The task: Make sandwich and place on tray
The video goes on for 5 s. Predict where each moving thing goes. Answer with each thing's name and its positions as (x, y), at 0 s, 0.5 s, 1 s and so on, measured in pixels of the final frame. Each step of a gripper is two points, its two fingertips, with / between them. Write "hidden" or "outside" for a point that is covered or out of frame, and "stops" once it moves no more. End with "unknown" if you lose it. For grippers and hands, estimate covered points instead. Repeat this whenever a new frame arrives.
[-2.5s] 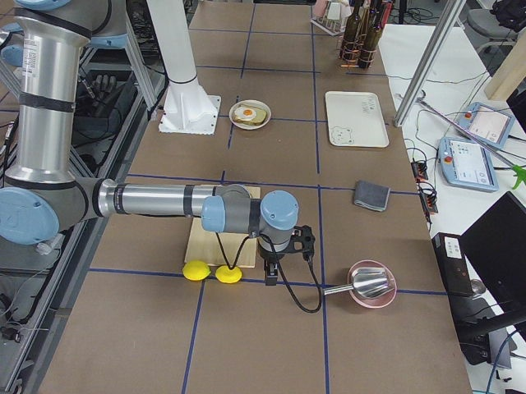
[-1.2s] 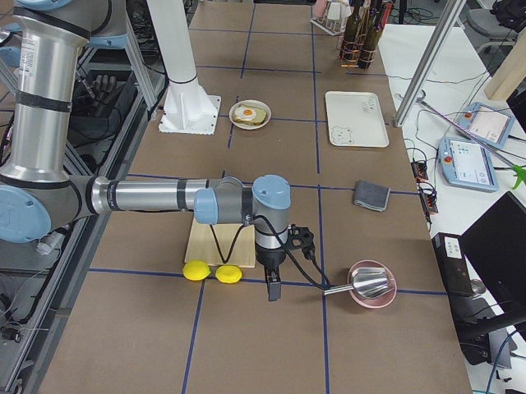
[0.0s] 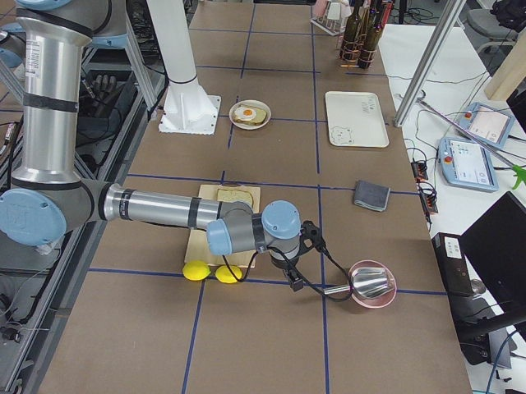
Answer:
bread slice: (234, 202) (234, 202) (234, 202) (234, 202) (234, 202) (234, 202) (234, 202) (234, 202) (234, 202) (236, 192) (237, 182)
robot's right gripper: (279, 260)/(293, 285) (271, 239)/(280, 266) (262, 213)/(266, 239) (254, 196)/(255, 219) (244, 198)/(244, 216) (237, 204)/(237, 218) (236, 205)/(237, 218) (238, 206)/(238, 218) (237, 210)/(238, 216) (237, 211)/(237, 212) (237, 192)/(237, 193)

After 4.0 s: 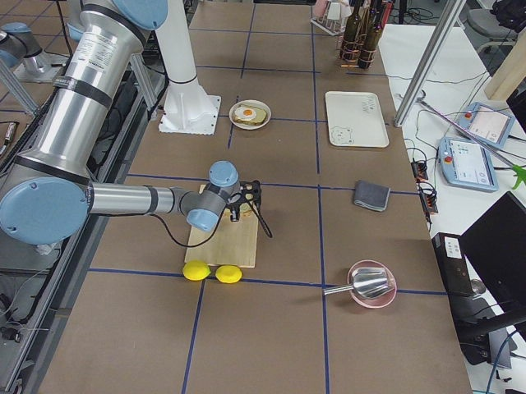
bread slice: (234, 202) (236, 192) (237, 182) (243, 161) (249, 136) (255, 112) (254, 108) stops
robot's right gripper: (237, 210)/(238, 216) (237, 211)/(237, 212) (237, 192)/(237, 193) (251, 158)/(251, 159) (267, 117)/(267, 117) (259, 106)/(259, 107) (255, 113)/(255, 114) (256, 112)/(255, 118) (271, 109)/(269, 127) (290, 130)/(293, 148) (295, 175)/(304, 195)

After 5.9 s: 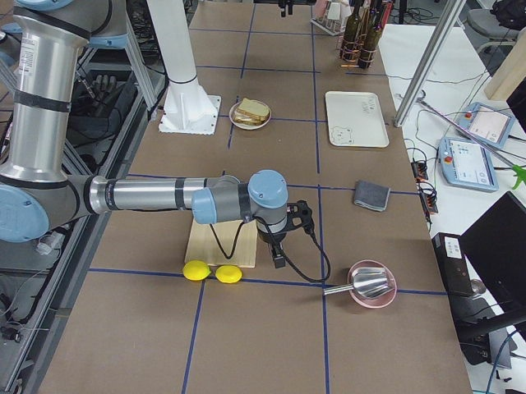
bread slice: (253, 108) (253, 108) (253, 108) (253, 108) (253, 108) (253, 108) (253, 107) (253, 107) (253, 106) (261, 103) (287, 97)
white plate with egg toast: (250, 115) (250, 115) (250, 115) (250, 115) (250, 115) (250, 115) (250, 115) (249, 114) (250, 113) (256, 110) (283, 104)
robot's left gripper: (290, 20)/(283, 23) (276, 46)/(272, 49) (270, 77)/(269, 81) (270, 92)/(269, 96) (267, 97)/(267, 99) (258, 101)/(258, 103) (252, 104)/(252, 106) (251, 106)/(250, 107) (250, 106)/(250, 106) (255, 102)/(255, 102) (277, 90)/(277, 90)
robot's right gripper: (271, 236)/(278, 263) (266, 240)/(272, 268) (255, 247)/(259, 275) (250, 248)/(253, 277) stops

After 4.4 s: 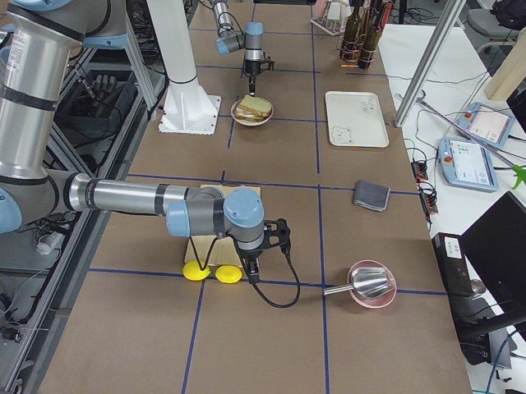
bread slice: (256, 104) (282, 98) (309, 92) (334, 93) (353, 98) (362, 104) (362, 110) stops
white plate with egg toast: (251, 112) (278, 105) (305, 99) (330, 99) (349, 105) (357, 113) stops
robot's left gripper: (253, 103)/(253, 103) (272, 91)/(272, 91) (301, 86)/(301, 86) (327, 89)/(327, 90) (343, 95)/(344, 95) (350, 99)/(350, 99) (349, 95)/(352, 100) (336, 77)/(337, 83) (316, 49)/(312, 56) (306, 18)/(299, 25) (288, 1)/(284, 8)

